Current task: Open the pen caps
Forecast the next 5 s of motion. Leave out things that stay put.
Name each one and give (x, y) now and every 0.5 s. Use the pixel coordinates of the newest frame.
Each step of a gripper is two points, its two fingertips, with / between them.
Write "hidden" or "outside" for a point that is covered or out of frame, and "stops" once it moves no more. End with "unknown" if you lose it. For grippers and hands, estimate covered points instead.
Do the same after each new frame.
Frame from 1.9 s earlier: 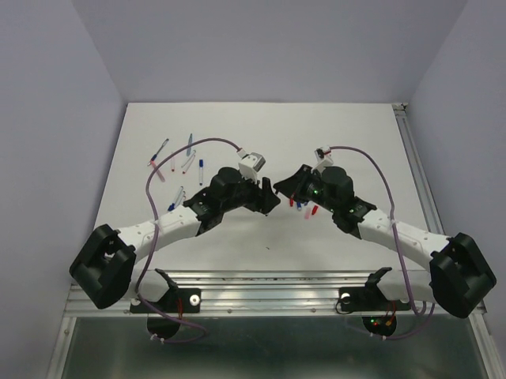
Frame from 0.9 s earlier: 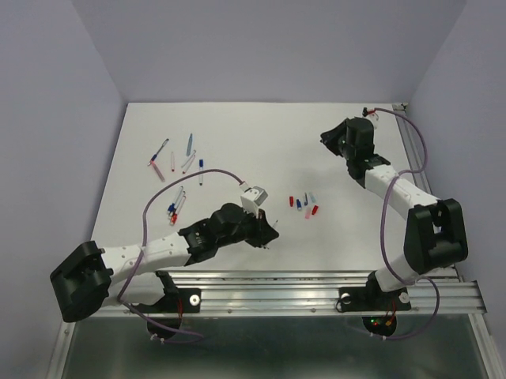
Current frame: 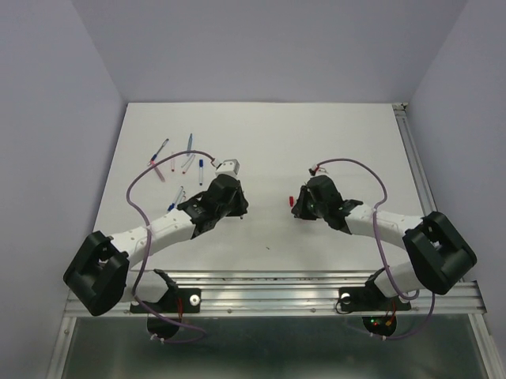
thin white pen with black tip: (240, 208) (234, 203) (214, 181) (186, 158) (171, 152) (168, 156) (168, 161) (171, 162) hidden hidden hidden
robot's left gripper: (245, 203)/(246, 203) (238, 201)/(240, 200) (221, 180)/(223, 180) (185, 155)/(186, 154) (170, 158)/(171, 157) (164, 160)/(168, 158) (161, 162)/(175, 156) (183, 145)/(206, 139) (196, 161)/(211, 158) (198, 165)/(209, 164) (202, 162)/(203, 161)
robot's right gripper: (294, 209)/(296, 210) (295, 213)/(302, 214) (292, 201)/(314, 203) (294, 197)/(318, 198) (294, 203)/(319, 203) stops

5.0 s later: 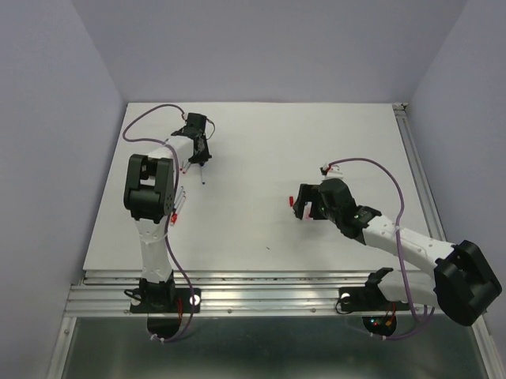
thin white pen with blue tip: (202, 173) (222, 182) (235, 188) (240, 189) (247, 201) (263, 235) (282, 212) (298, 205) (300, 203) (299, 203) (269, 197)
small blue pen cap: (202, 163) hidden hidden hidden hidden hidden hidden (276, 201) (279, 206) stops
robot's left gripper: (202, 162)/(203, 161) (214, 157)/(216, 157) (235, 178)/(237, 177) (238, 170)/(239, 169) (242, 171)/(244, 171) (209, 146)/(211, 145) (241, 170)/(243, 169) (274, 196)/(275, 196) (276, 201)/(290, 201) (260, 181)/(283, 182) (192, 177)/(216, 164)
robot's right gripper: (295, 205)/(319, 205) (280, 205)/(301, 204) (244, 192)/(259, 190) (231, 187)/(237, 186) (241, 193)/(241, 193) (253, 236)/(253, 236) (278, 205)/(280, 205) (293, 199)/(295, 200) (295, 198)/(297, 199) (295, 198)/(297, 198) (262, 191)/(263, 191)

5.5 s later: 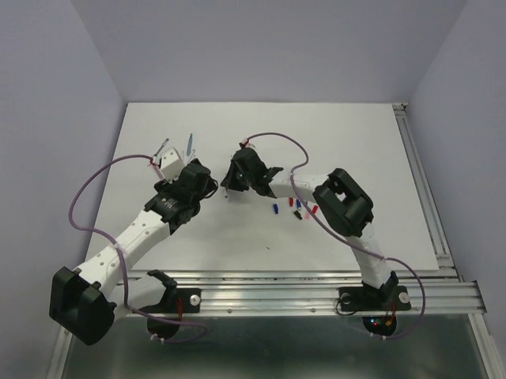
thin white pen with blue tip: (227, 187) (215, 175) hidden hidden hidden hidden hidden hidden hidden hidden (184, 177)
robot's left gripper: (182, 194)/(205, 180) (183, 192)/(206, 178) (183, 193)/(206, 179) (183, 195)/(206, 181) (169, 199)/(190, 184) (165, 189)/(186, 179) (168, 196)/(185, 190) (167, 197)/(181, 191) (166, 193)/(178, 188) (167, 192)/(174, 188) (166, 189)/(170, 187)
robot's right gripper: (223, 183)/(225, 183) (201, 172)/(207, 174) (196, 169)/(204, 173) (207, 171)/(229, 174) (251, 196)/(274, 193) (255, 195)/(278, 190) (254, 198)/(277, 193) (254, 198)/(277, 193) (254, 200)/(277, 196) stops

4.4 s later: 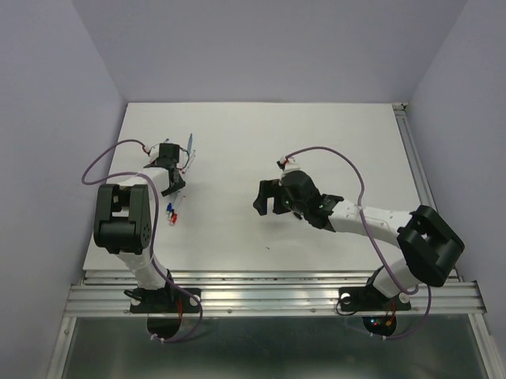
white marker with blue tip: (173, 196) (172, 194) (172, 192) (172, 184) (207, 182) (232, 184) (239, 182) (227, 163) (210, 140) (206, 165) (200, 183)
blue marker cap with white end: (169, 208) (174, 206) (177, 203) (178, 195) (212, 194) (237, 198) (243, 196) (249, 212) (256, 235) hidden hidden
robot's left gripper: (167, 192)/(175, 188) (166, 189)/(171, 187) (167, 186)/(167, 186) (167, 178)/(167, 178) (201, 164)/(201, 164) (229, 171)/(229, 171) (236, 169)/(236, 169) (236, 152)/(236, 152) (201, 124)/(201, 124) (204, 168)/(204, 168) (198, 172)/(198, 172)
robot's right gripper: (255, 202)/(278, 198) (255, 204)/(278, 199) (256, 204)/(278, 199) (255, 203)/(278, 198) (243, 203)/(260, 195) (233, 209)/(245, 203) (233, 204)/(235, 204) (240, 222)/(241, 222) (249, 240)/(251, 240) (282, 219)/(285, 219) (285, 219)/(294, 218)

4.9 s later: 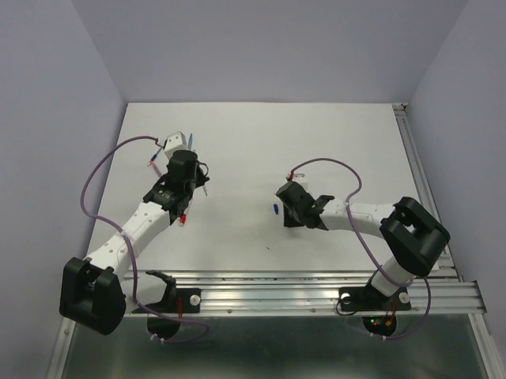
white marker with blue tip: (202, 184) (192, 182) (177, 175) (166, 177) (169, 178) hidden hidden hidden hidden hidden hidden
black marker cap with white end: hidden (180, 214) (180, 214) (180, 214) (180, 214) (180, 214) (180, 214) (180, 214) (182, 214) (183, 215) (193, 210)
white marker with red cap: (187, 211) (187, 211) (187, 211) (187, 211) (187, 211) (187, 211) (187, 211) (187, 211) (187, 211) (188, 211) (198, 208)
robot's left gripper: (200, 170)/(200, 170) (193, 173)/(193, 173) (169, 162)/(169, 162) (162, 169)/(162, 169) (155, 170)/(167, 166) (165, 172)/(188, 160) (174, 202)/(193, 189) (176, 199)/(193, 191) (179, 198)/(189, 193) (181, 197)/(186, 194) (184, 195)/(186, 194)
robot's right gripper: (286, 219)/(291, 219) (282, 213)/(298, 211) (277, 210)/(300, 204) (277, 212)/(301, 205) (278, 211)/(302, 204) (278, 211)/(302, 204) (275, 214)/(298, 207) stops

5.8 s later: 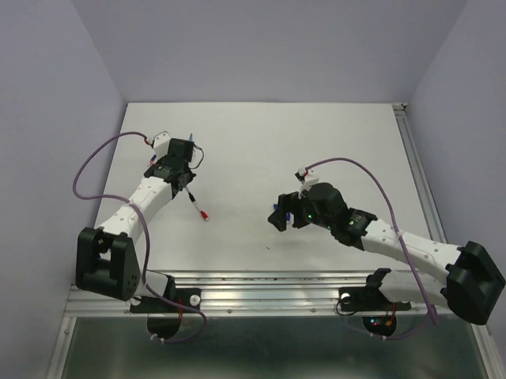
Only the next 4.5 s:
white marker with black tip: (186, 187) (227, 178) (234, 178) (241, 182) (222, 158) (202, 153) (193, 173) (182, 182) (172, 178) (178, 182)
black marker cap with white end: (192, 199) (233, 191) (239, 191) (244, 194) (254, 223) (264, 238) (271, 233) (276, 231) stops
robot's left gripper: (180, 178)/(182, 177) (221, 164)/(223, 163) (232, 166)/(234, 164) (233, 164)/(235, 163) (201, 129)/(203, 128) (196, 163)/(198, 162) (193, 182)/(195, 180) (173, 175)/(175, 174) (168, 170)/(170, 169) (163, 175)/(183, 166)
robot's right gripper: (269, 217)/(290, 210) (236, 203)/(252, 196) (232, 201)/(238, 199) (234, 200)/(236, 199) (247, 262)/(248, 261) (273, 230)/(276, 230) (278, 230)/(286, 229) (271, 217)/(294, 212) (276, 220)/(300, 214) (277, 219)/(300, 213)

